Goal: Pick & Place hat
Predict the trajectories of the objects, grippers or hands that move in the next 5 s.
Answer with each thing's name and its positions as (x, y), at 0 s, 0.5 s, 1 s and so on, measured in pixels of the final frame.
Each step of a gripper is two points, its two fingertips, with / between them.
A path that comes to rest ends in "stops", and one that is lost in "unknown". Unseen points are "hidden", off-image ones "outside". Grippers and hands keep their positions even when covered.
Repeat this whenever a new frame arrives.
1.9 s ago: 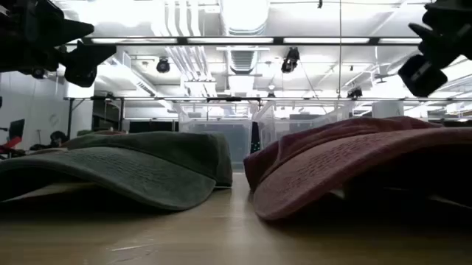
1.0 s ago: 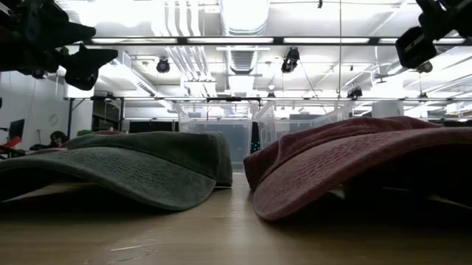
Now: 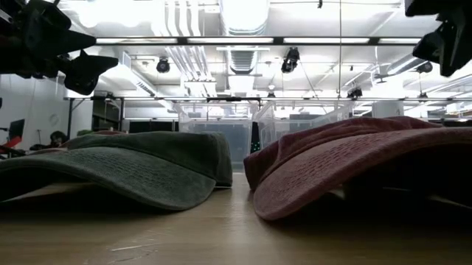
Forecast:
robot's left gripper: (114, 69)/(94, 51) (114, 69)/(94, 51) (114, 69)/(94, 51) (114, 69)/(94, 52) (113, 75)/(93, 58) (112, 79)/(92, 63) stops
robot's right gripper: (456, 71)/(448, 76) outside/(466, 97) outside outside outside outside outside outside/(471, 154) outside outside outside

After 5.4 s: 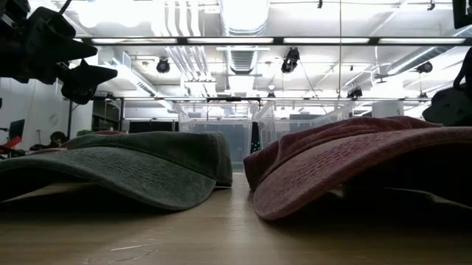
robot's right gripper: outside outside/(466, 160) outside outside/(470, 151) outside/(458, 150) outside/(468, 152) outside outside (432, 110)/(457, 114) (410, 119)/(438, 121) (410, 128)/(439, 129)

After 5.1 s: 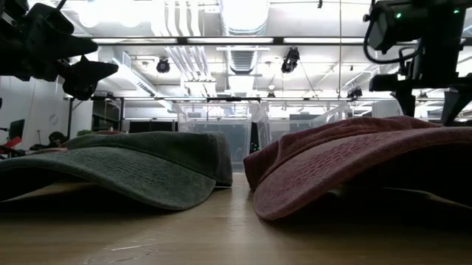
dark green cap: hidden hidden hidden hidden hidden hidden hidden (418, 90) (368, 52) (318, 15) (296, 26)
robot's left gripper: (114, 76)/(96, 58) (114, 76)/(95, 58) (113, 75)/(95, 57) (113, 75)/(95, 57) (113, 75)/(95, 57) (113, 75)/(95, 57) (113, 75)/(94, 57) (114, 73)/(95, 55) (115, 65)/(95, 45) (114, 66)/(95, 46) (112, 64)/(90, 42)
robot's right gripper: (411, 131)/(440, 132) (414, 142)/(444, 140) (420, 148)/(450, 145) (437, 158)/(458, 153) (449, 158)/(453, 157) (451, 149)/(452, 149) (462, 127)/(463, 126) (468, 73)/(468, 73) (393, 17)/(394, 17) (328, 3)/(329, 4) (299, 41)/(300, 41)

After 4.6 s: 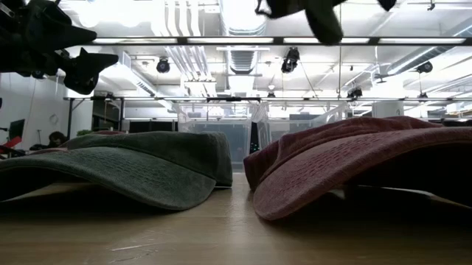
dark green cap: (308, 7) (294, 31) (279, 54) (286, 86) (285, 91) (283, 115) stops
robot's left gripper: (114, 66)/(95, 46) (111, 64)/(90, 42) (110, 63)/(88, 41) (110, 64)/(88, 40) (110, 64)/(88, 40) (110, 64)/(88, 40) (110, 64)/(88, 41) (108, 63)/(84, 39) (106, 58)/(80, 32) (138, 22)/outside (199, 53)/(188, 26)
robot's right gripper: (323, 12)/(323, 12) (292, 45)/(292, 45) (297, 63)/(298, 63) (303, 89)/(304, 89) (303, 91)/(305, 92) (300, 82)/(307, 89) (282, 12)/(283, 24) outside outside/(251, 6) (258, 14)/(255, 26) outside

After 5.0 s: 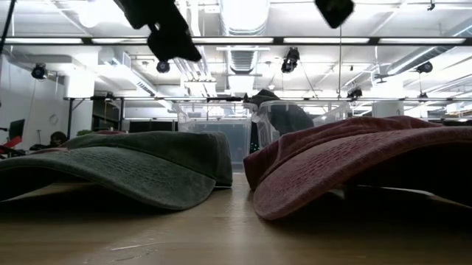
dark green cap: (118, 168) (118, 168) (118, 168) (117, 169) (120, 170) (144, 152) (180, 122) (216, 91) (223, 3) (247, 4) (283, 41)
robot's left gripper: (199, 53)/(188, 26) (192, 91)/(190, 66) (220, 115)/(217, 102) (204, 157)/(193, 157) (190, 202)/(185, 206) (194, 167)/(194, 167) (205, 99)/(205, 99) (214, 17)/(214, 17) outside outside (271, 2)/(271, 2)

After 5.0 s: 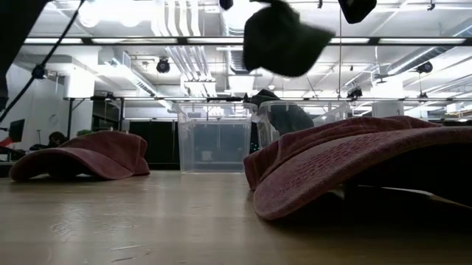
dark green cap: (283, 41) (274, 71) (277, 77) (279, 79) (282, 77) (283, 77) (283, 78) (276, 84) (270, 101) stops
robot's left gripper: (271, 2)/(271, 2) (276, 36)/(276, 36) (281, 45)/(281, 45) (289, 45)/(289, 45) (296, 40)/(296, 40) (297, 41)/(297, 40) (298, 42)/(300, 40) (297, 22)/(305, 16) (288, 22)/(296, 16) (236, 25)/(244, 24) (193, 41)/(200, 42)
robot's right gripper: outside outside outside outside outside/(331, 2) (337, 5)/(343, 7) (336, 3)/(345, 5) (331, 17)/(340, 20) (329, 18)/(338, 21) (310, 26)/(317, 29) (276, 54)/(282, 55)

